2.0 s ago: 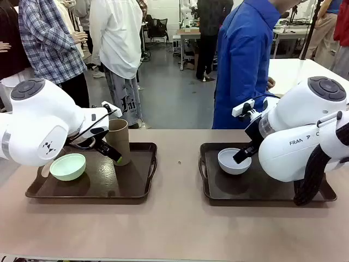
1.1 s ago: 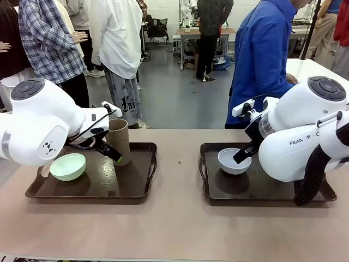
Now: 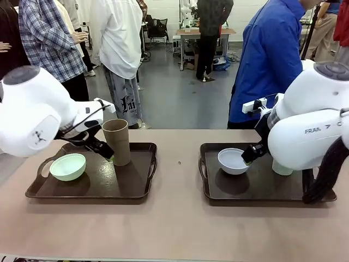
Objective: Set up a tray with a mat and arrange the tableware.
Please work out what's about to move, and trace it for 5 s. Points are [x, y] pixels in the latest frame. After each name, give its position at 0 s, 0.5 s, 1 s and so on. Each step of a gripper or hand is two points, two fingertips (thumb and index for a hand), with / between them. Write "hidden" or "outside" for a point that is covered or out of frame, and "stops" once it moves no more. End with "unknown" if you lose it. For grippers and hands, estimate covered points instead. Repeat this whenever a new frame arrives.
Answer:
teal cloth mat: hidden hidden [298, 88] [275, 88] [247, 88] [217, 91] [188, 93] [161, 90] [134, 91] [120, 100] [109, 104]
hand on the left: outside outside [298, 78]/[299, 86] [266, 81]/[266, 88] [237, 82]/[235, 89] [205, 82]/[201, 89] [180, 82]/[176, 84] [155, 80]/[153, 82] [128, 81]/[124, 83] [109, 89]/[105, 91] [95, 94]/[91, 96]
hand on the right: outside [302, 62]/[300, 68] [291, 72]/[294, 76] [277, 75]/[280, 79] [254, 78]/[257, 81] [228, 84]/[232, 88] [201, 88]/[204, 95] [171, 85]/[172, 92] [147, 85]/[149, 92] [131, 92]/[136, 99] [124, 97]/[129, 104]
robot's left gripper: [110, 159]/[91, 148] [78, 163]/[57, 151] [68, 149]/[55, 153] [45, 101]/[49, 122] [29, 117]/[31, 138] [31, 116]/[30, 135] [30, 119]/[28, 137] stops
robot's right gripper: [268, 153]/[246, 162] [298, 164]/[270, 174] [338, 151]/[315, 142] outside outside outside outside stops

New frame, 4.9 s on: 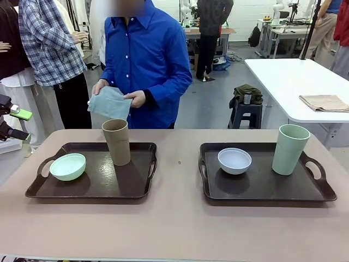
teal cloth mat: [110, 103] [105, 106] [101, 109] [98, 110] [102, 109] [106, 104] [109, 96] [116, 86] [115, 82] stops
hand on the left: [97, 93]/[93, 95] [90, 96]/[85, 100] [86, 99]/[79, 103] [84, 99]/[76, 104] [88, 98]/[81, 102] [94, 89]/[85, 93] [103, 75]/[98, 80] [116, 66]/[115, 70] [116, 66]/[109, 70] [104, 67]/[101, 73] [113, 56]/[111, 61]
hand on the right: [124, 97]/[130, 104] [123, 99]/[128, 105] [122, 101]/[125, 107] [119, 101]/[122, 107] [122, 99]/[126, 106] [128, 101]/[132, 108] [128, 96]/[131, 105] [129, 81]/[123, 91] [128, 68]/[118, 72] [125, 60]/[117, 63] [124, 61]/[117, 65]
robot's left gripper: [31, 119]/[28, 137] [31, 119]/[28, 137] [31, 119]/[28, 137] [31, 119]/[28, 137] [31, 119]/[28, 137] [31, 119]/[28, 137] [27, 118]/[16, 132] [1, 108]/outside [13, 93]/outside [17, 96]/outside [18, 96]/outside
robot's right gripper: outside outside outside outside outside outside outside/[348, 126] [286, 86]/[280, 87] [223, 101]/[212, 107] [204, 106]/[192, 111] [207, 104]/[195, 109]

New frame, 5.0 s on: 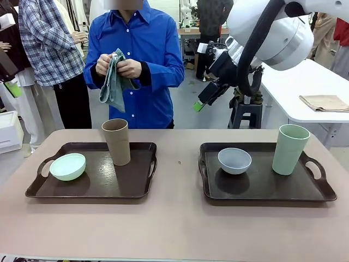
teal cloth mat: [115, 82] [123, 86] [123, 86] [123, 85] [121, 87] [117, 89] [108, 87] [102, 83] [112, 76] [120, 74] [121, 76]
hand on the left: [113, 56]/[111, 61] [116, 55]/[114, 66] [115, 57]/[113, 66] [115, 59]/[114, 67] [110, 61]/[108, 67] [96, 59]/[91, 64] [88, 48]/[82, 51] [95, 37]/[89, 37] [108, 41]/[106, 43] [114, 48]/[114, 51] [116, 51]/[116, 54]
hand on the right: [124, 61]/[117, 65] [125, 59]/[119, 65] [124, 58]/[118, 64] [123, 57]/[118, 63] [129, 60]/[125, 65] [144, 65]/[142, 70] outside [142, 83]/[140, 90] [132, 64]/[128, 68] [126, 52]/[122, 54] [127, 53]/[123, 56]
robot's left gripper: [18, 96]/outside [35, 105]/[9, 105] [44, 128]/[20, 128] [47, 131]/[24, 130] [48, 134]/[23, 131] [51, 152]/[26, 149] [51, 161]/[27, 160] [55, 162]/[32, 161] [59, 163]/[36, 162] [62, 164]/[40, 163] [66, 167]/[44, 167]
robot's right gripper: [207, 104]/[195, 109] [178, 108]/[172, 118] [156, 113]/[155, 124] [153, 116]/[153, 126] [149, 118]/[150, 129] [133, 127]/[137, 141] [130, 132]/[134, 143] [125, 137]/[127, 145] [121, 139]/[124, 147] [116, 140]/[118, 150] [114, 141]/[116, 151]

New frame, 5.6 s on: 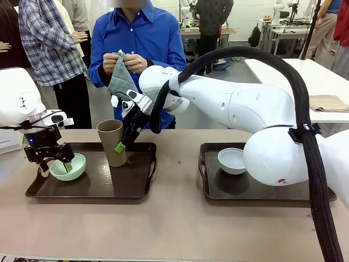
light green bowl: [68, 167] [69, 167] [71, 167] [72, 167] [68, 140] [62, 122] [56, 117] [47, 113] stops
tall brown cup: [112, 142] [113, 141] [114, 139] [115, 137] [121, 116] [135, 125] [139, 115] [142, 103] stops
teal cloth mat: [122, 78] [123, 81] [123, 84] [123, 87] [130, 94] [125, 99] [117, 90] [108, 101] [102, 141] [97, 160] [94, 174]
hand on the left: [118, 55]/[118, 57] [119, 57]/[119, 60] [119, 60]/[119, 63] [119, 62]/[119, 66] [115, 60]/[117, 64] [101, 61]/[98, 66] [71, 47]/[73, 54] [49, 58]/[51, 67] [27, 116]/[32, 130] [21, 172]/[12, 174] [33, 153]/[25, 159]
hand on the right: [128, 55]/[124, 58] [129, 57]/[124, 61] [129, 60]/[125, 63] [129, 62]/[125, 65] [138, 65]/[135, 68] [160, 63]/[158, 68] [168, 49]/[163, 54] [153, 59]/[149, 64] [154, 129]/[151, 135] [151, 166]/[148, 175] [153, 157]/[162, 167]
robot's left gripper: [68, 171]/[47, 171] [66, 173]/[52, 173] [61, 173]/[58, 173] [61, 169]/[60, 169] [58, 143]/[57, 143] [51, 125]/[50, 125] [43, 120]/[42, 120] [35, 115]/[34, 115] stops
robot's right gripper: [115, 141]/[117, 151] [114, 142]/[116, 151] [114, 147]/[114, 148] [118, 135]/[119, 144] [124, 113]/[123, 123] [138, 124]/[135, 136] [143, 113]/[138, 129] [148, 104]/[142, 119] stops

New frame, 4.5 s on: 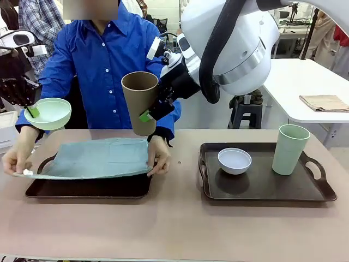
light green bowl: [48, 114] [48, 114] [48, 114] [48, 114] [48, 114] [48, 114] [48, 115] [56, 130] [63, 142] [68, 149] [74, 152]
tall brown cup: [141, 103] [141, 103] [141, 103] [141, 103] [141, 103] [141, 103] [142, 104] [141, 122] [132, 136] [129, 146] [129, 150]
teal cloth mat: [97, 160] [94, 174] [95, 172] [97, 170] stops
hand on the left: [21, 172]/[12, 174] [33, 153]/[25, 159] [50, 142]/[43, 146] [68, 132]/[62, 134] [90, 124]/[85, 126] [116, 119]/[111, 121] [118, 119]/[114, 122] [112, 121]/[108, 124] [117, 118]/[113, 122] [136, 115]/[131, 119] outside
hand on the right: [151, 166]/[148, 175] [153, 157]/[162, 167] [157, 143]/[163, 151] [161, 130]/[164, 134] [162, 125]/[164, 127] [163, 124]/[165, 126] [160, 124]/[162, 127] outside outside outside [219, 99]/[221, 104]
robot's left gripper: [35, 116]/[34, 116] [35, 116]/[34, 116] [35, 116]/[34, 116] [35, 116]/[34, 116] [35, 116]/[34, 116] [35, 116]/[34, 116] [35, 116]/[34, 116] [43, 134]/[42, 134] [52, 146]/[51, 146] [56, 153]/[55, 153] [62, 156]/[61, 156]
robot's right gripper: [147, 103]/[141, 119] [146, 103]/[141, 119] [146, 103]/[141, 119] [146, 103]/[141, 119] [146, 103]/[141, 119] [146, 103]/[141, 119] [146, 103]/[141, 119] [147, 123]/[142, 136] [134, 138]/[129, 149] [132, 146]/[127, 159] [134, 150]/[129, 162]

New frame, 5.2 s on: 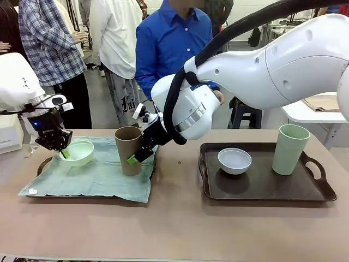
light green bowl: [76, 153] [74, 156] [71, 159] [68, 162] stops
beige cloth mat: [326, 103] [326, 103] [326, 103] [326, 103] [327, 103] [328, 104] [329, 104] [332, 104] [330, 92] [309, 80] [285, 78]
hand on the left: outside outside outside [272, 102]/[270, 107] [294, 101]/[293, 107] [316, 101]/[316, 108] [335, 101]/[335, 108] [339, 100]/[338, 107] [339, 79]/[336, 86] [322, 61]/[320, 67] [300, 59]/[299, 66]
hand on the right: [219, 99]/[221, 104] outside outside outside outside outside outside outside outside [324, 72]/[325, 80] [298, 74]/[294, 82]
robot's left gripper: [66, 157]/[65, 157] [70, 163]/[62, 164] [67, 163]/[47, 165] [69, 159]/[50, 160] [64, 145]/[41, 145] [65, 124]/[39, 122] [71, 103]/[44, 101] [72, 108]/[45, 106] stops
robot's right gripper: [134, 150]/[129, 162] [135, 149]/[129, 162] [140, 152]/[134, 165] [162, 151]/[154, 162] [177, 132]/[167, 144] [199, 120]/[184, 131] [208, 89]/[187, 104] [208, 89]/[187, 104] [208, 89]/[187, 104] [208, 89]/[187, 104] [240, 89]/[212, 100]

